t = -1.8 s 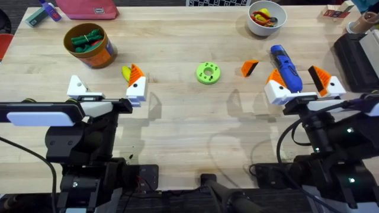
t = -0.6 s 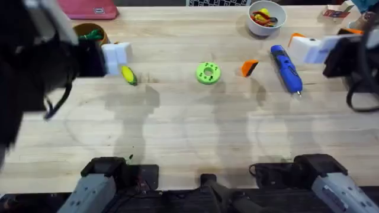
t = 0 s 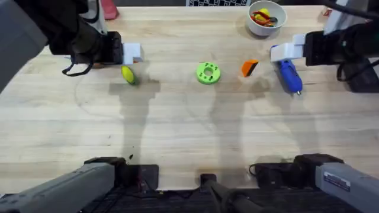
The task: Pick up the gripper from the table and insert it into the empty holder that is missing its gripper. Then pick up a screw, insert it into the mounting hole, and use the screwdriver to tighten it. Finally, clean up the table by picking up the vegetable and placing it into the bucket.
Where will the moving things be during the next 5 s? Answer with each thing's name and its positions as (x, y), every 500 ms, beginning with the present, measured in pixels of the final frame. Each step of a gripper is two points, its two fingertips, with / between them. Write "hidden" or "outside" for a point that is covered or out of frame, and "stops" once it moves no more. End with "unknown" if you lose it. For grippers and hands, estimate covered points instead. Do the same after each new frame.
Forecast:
robot's left gripper: (103, 61)/(135, 59) (110, 69)/(136, 57) (119, 82)/(139, 70) (134, 74)/(134, 74) (132, 68)/(132, 68) (121, 49)/(121, 49) (103, 52)/(132, 37) (79, 35)/(121, 28) (74, 12)/(120, 18) (122, 23)/(159, 41) (134, 48)/(170, 69)

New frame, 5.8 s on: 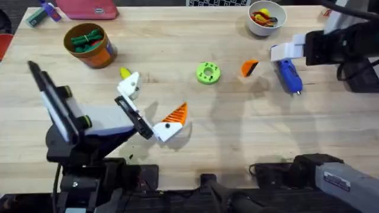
orange gripper finger with black pad: (249, 68) (249, 68) (249, 68) (249, 68) (249, 68) (249, 68) (249, 68) (249, 68) (248, 69) (237, 51) (212, 36)
robot's left gripper: (164, 78)/(187, 103) (169, 84)/(190, 110) stops
robot's right gripper: (277, 55)/(310, 53) (277, 55)/(310, 53) (277, 55)/(310, 53) (277, 55)/(310, 53) (277, 56)/(310, 53) (273, 60)/(304, 57) (246, 62)/(273, 59) (245, 65)/(262, 62) (252, 65)/(252, 65) (248, 50)/(248, 50) (216, 33)/(216, 33)

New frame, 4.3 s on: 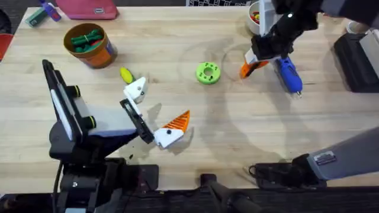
orange gripper finger with black pad: (248, 69) (220, 24) (201, 53) (185, 71) (169, 80) (161, 87) (159, 87) (157, 88) (152, 87) (147, 87) (146, 87)
robot's right gripper: (252, 65)/(252, 65) (228, 23)/(228, 23) (209, 57)/(209, 57) (197, 70)/(197, 70) (180, 72)/(180, 72) (170, 83)/(170, 83) (169, 83)/(169, 83) (166, 84)/(166, 84) (160, 82)/(160, 82) (153, 82)/(153, 82) (153, 82)/(153, 82)

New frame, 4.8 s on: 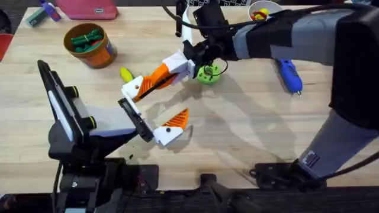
robot's right gripper: (153, 82)/(153, 82) (153, 81)/(153, 81) (153, 81)/(153, 81) (152, 82)/(152, 82) (153, 84)/(153, 84) (153, 83)/(153, 83) (147, 79)/(154, 90) (162, 52)/(171, 67) (207, 50)/(232, 53) (211, 68)/(235, 63) (205, 70)/(223, 68)

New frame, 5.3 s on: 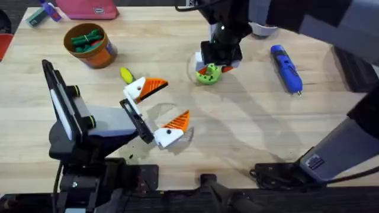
small black screw: (210, 79) (210, 79) (213, 71) (217, 63) (216, 54) (200, 47) hidden hidden hidden hidden hidden
robot's right gripper: (206, 71)/(221, 70) (207, 76)/(219, 75) (211, 77)/(213, 77) (212, 76)/(212, 76) (220, 44)/(220, 44) (190, 48)/(190, 48) (147, 74)/(147, 74) (140, 80)/(140, 80) (139, 82)/(139, 82) stops

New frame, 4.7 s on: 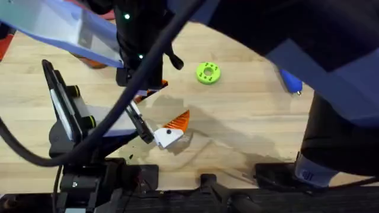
robot's right gripper: (141, 83)/(141, 83) (141, 84)/(141, 84) (139, 86)/(139, 86) (139, 86)/(139, 86) (139, 86)/(139, 86) (139, 98)/(144, 62) (146, 79)/(162, 47) (194, 55)/(221, 31) (268, 43)/(303, 37) (277, 42)/(311, 41) (275, 45)/(307, 43)

